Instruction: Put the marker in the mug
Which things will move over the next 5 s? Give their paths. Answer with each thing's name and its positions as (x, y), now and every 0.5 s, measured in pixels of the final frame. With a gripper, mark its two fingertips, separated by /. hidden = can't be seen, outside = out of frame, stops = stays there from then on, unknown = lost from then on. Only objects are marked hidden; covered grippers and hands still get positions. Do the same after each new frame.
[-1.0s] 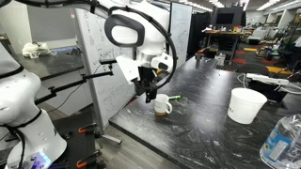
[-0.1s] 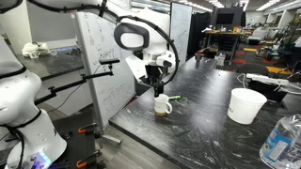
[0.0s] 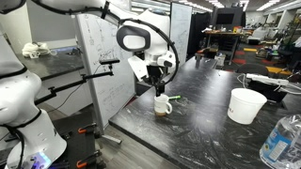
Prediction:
green and white marker: (174, 98) (174, 98) (174, 98) (174, 98) (174, 98) (174, 98) (174, 98) (170, 95) (167, 92) (163, 90) (156, 92)
gripper: (158, 95)/(151, 84) (162, 92)/(157, 84) (165, 91)/(159, 84) (168, 92)/(162, 85) (170, 97)/(165, 90) (173, 99)/(167, 93) (171, 100)/(168, 97) (171, 99)/(170, 97) (169, 95)/(167, 93) (161, 91)/(160, 89) (153, 91)/(151, 89)

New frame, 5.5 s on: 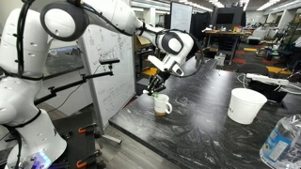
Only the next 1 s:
gripper: (149, 95)/(148, 93) (152, 99)/(151, 97) (166, 95)/(159, 89)

